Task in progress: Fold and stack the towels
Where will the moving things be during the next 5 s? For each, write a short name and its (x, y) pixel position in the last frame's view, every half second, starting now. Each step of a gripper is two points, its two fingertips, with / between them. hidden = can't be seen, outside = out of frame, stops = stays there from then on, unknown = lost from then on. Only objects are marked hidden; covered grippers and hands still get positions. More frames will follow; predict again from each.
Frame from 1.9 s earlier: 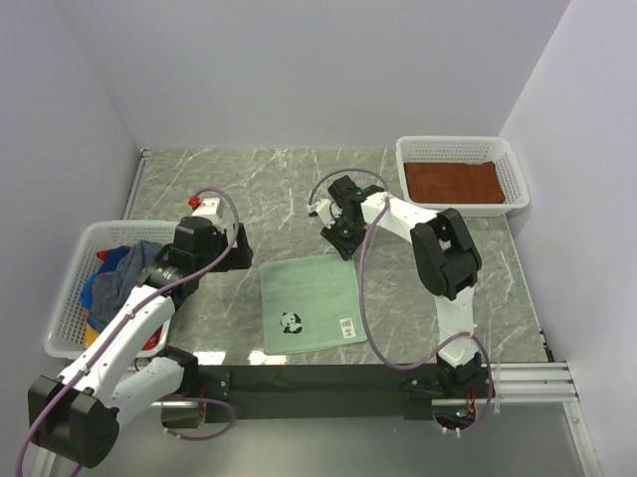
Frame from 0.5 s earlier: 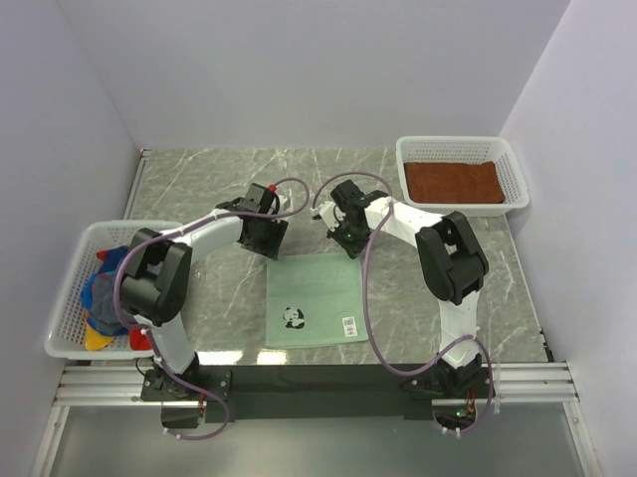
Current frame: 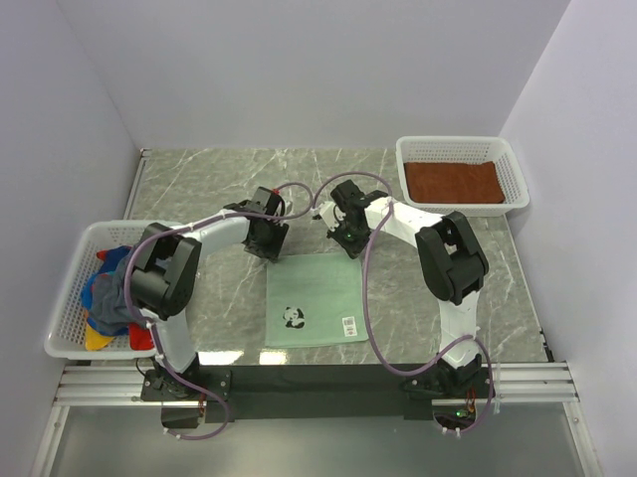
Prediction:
green panda towel: (316, 301) (314, 298) (313, 297) (314, 280) (314, 265) (313, 271) (312, 276) (311, 281) (310, 287) stops
robot's left gripper: (262, 256)/(275, 260) (269, 255)/(274, 256) (273, 254)/(273, 254) (270, 236)/(270, 236) (267, 224)/(267, 224) (264, 236)/(264, 236) (261, 257)/(261, 257) (264, 283)/(264, 283) (262, 286)/(262, 286) (262, 286)/(262, 286) (258, 280)/(258, 280)
robot's right gripper: (352, 257)/(352, 257) (352, 257)/(352, 257) (352, 256)/(352, 256) (353, 237)/(353, 237) (355, 220)/(355, 220) (357, 245)/(357, 245) (356, 258)/(356, 258) (357, 269)/(357, 269) (356, 283)/(356, 283) stops

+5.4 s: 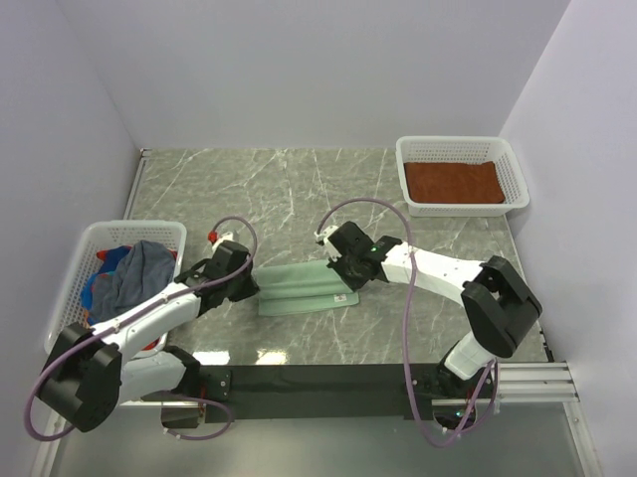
robot's left gripper: (256, 288)/(256, 288) (247, 296)/(259, 291) (249, 276)/(268, 268) (282, 301)/(287, 300) (276, 319)/(276, 319) (274, 298)/(283, 295) (278, 309)/(279, 308) (268, 302)/(290, 293) (278, 272)/(288, 266) (273, 275)/(281, 267) (281, 252)/(310, 244)
robot's right gripper: (352, 282)/(352, 282) (355, 291)/(359, 288) (346, 280)/(356, 273) (344, 294)/(353, 290) (345, 301)/(353, 299) (348, 292)/(357, 290) (358, 300)/(362, 301) (351, 277)/(359, 280) (324, 264)/(332, 268) (341, 266)/(348, 270) (368, 240)/(390, 250)

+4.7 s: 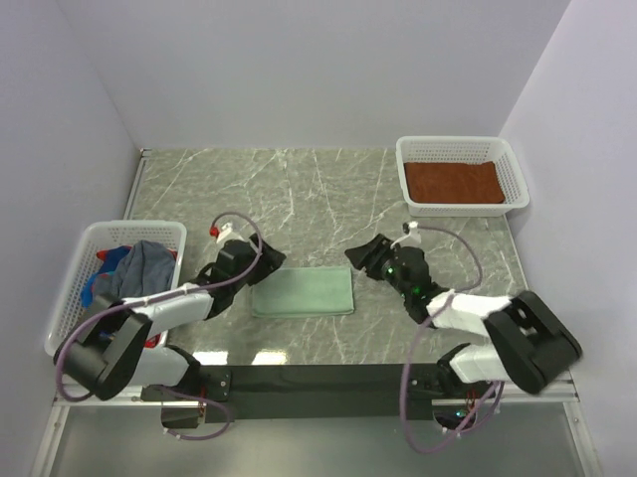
robot's left gripper: (268, 266)/(284, 256) (310, 274)/(337, 277) (345, 300)/(361, 312) (350, 304)/(356, 309) (345, 307)/(345, 307) (347, 297)/(347, 297) (339, 303)/(351, 310) (341, 303)/(357, 313) (337, 306)/(352, 315) (339, 306)/(352, 313) (344, 309)/(344, 309)
robot's right gripper: (347, 250)/(359, 256) (392, 254)/(417, 265) (402, 268)/(428, 280) (398, 270)/(422, 282) (376, 275)/(394, 287) (354, 277)/(367, 291) (371, 266)/(390, 280) (379, 276)/(400, 288) (382, 274)/(403, 286) (381, 274)/(402, 286) (374, 274)/(393, 286)

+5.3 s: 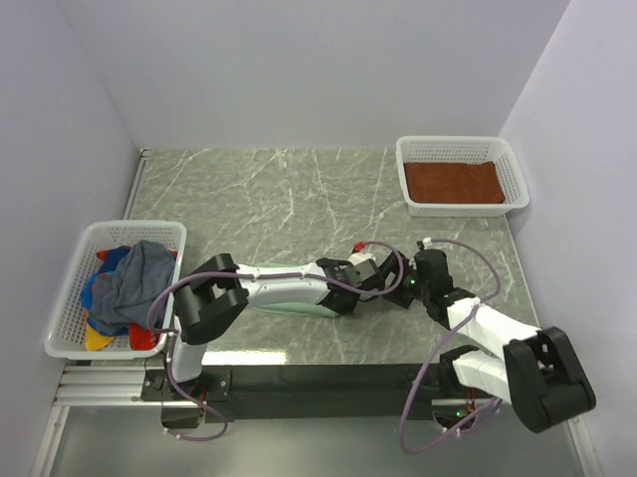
green panda towel: (299, 289) (298, 288) (301, 288) (306, 284) (311, 280) (340, 230) (375, 187) (410, 182) (429, 178) (438, 181) (447, 186)
robot's left gripper: (341, 308)/(341, 308) (340, 303)/(340, 303) (343, 299)/(343, 299) (344, 300)/(344, 300) (324, 290)/(354, 298) (241, 246)/(276, 242) (211, 252)/(247, 246) (211, 259)/(245, 254) stops
robot's right gripper: (363, 279)/(380, 292) (342, 277)/(355, 293) (327, 273)/(337, 291) (325, 282)/(330, 290) (334, 280)/(334, 280) (359, 223)/(359, 223) (393, 164)/(393, 164) (442, 178)/(442, 178) (459, 169)/(459, 169) (470, 167)/(470, 167) (471, 175)/(471, 175)

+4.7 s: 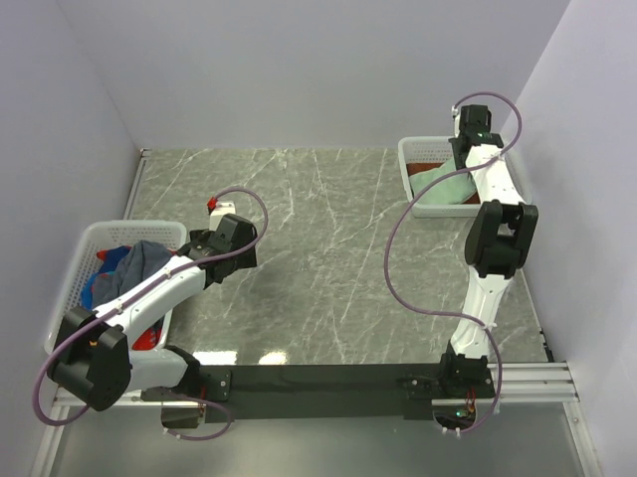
green panda towel: (443, 184) (451, 187) stops
dark gray towel: (132, 286) (132, 286) (132, 286) (132, 286) (132, 286) (134, 285) (157, 169) (189, 111) (234, 162) (280, 214) (310, 247)
robot's left gripper: (209, 261)/(244, 257) (209, 261)/(244, 257) (209, 260)/(243, 255) (175, 245)/(208, 228) (123, 271)/(147, 246) (137, 268)/(137, 267) (126, 196)/(126, 196) (214, 84)/(217, 83) (243, 254)/(267, 248) (256, 264)/(278, 256) (282, 219)/(303, 212)
robot's right gripper: (470, 170)/(470, 170) (469, 183)/(479, 181) (495, 179)/(517, 181) (450, 176)/(480, 188) (396, 221)/(424, 225) (394, 224)/(421, 226) (389, 231)/(415, 233) (388, 231)/(414, 233) (384, 238)/(410, 236) (366, 265)/(383, 263) (361, 264)/(373, 263)

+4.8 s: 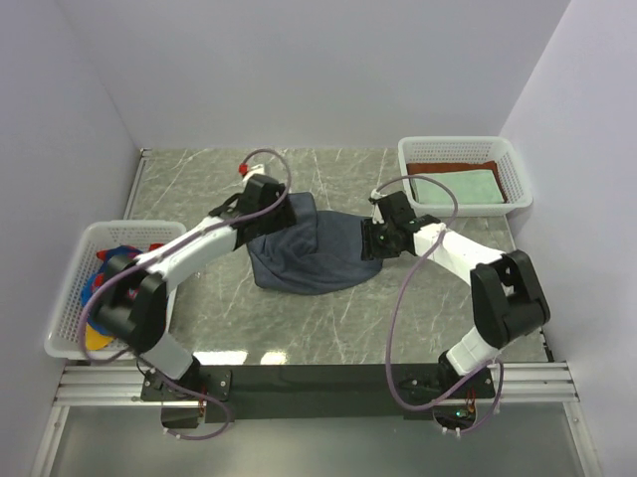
dark gray towel: (310, 247) (308, 250) (302, 261) (302, 266) (304, 267) (304, 267) (304, 267) (304, 267) (304, 267) (303, 246) (329, 191)
robot's left gripper: (275, 226)/(296, 218) (278, 226)/(297, 221) (250, 238)/(269, 231) (265, 216)/(286, 210) (280, 204)/(295, 201) (283, 207)/(296, 205) (289, 205)/(291, 205) (284, 210)/(284, 210) (282, 205)/(282, 205) (257, 182)/(257, 182) (218, 97)/(218, 97)
robot's right gripper: (362, 258)/(374, 257) (359, 275)/(372, 274) (350, 322)/(363, 320) (366, 298)/(382, 298) (368, 295)/(383, 294) (365, 296)/(379, 294) (368, 294)/(383, 293) (385, 282)/(402, 284) (388, 281)/(398, 283) (405, 249)/(405, 249) (459, 202)/(459, 202)

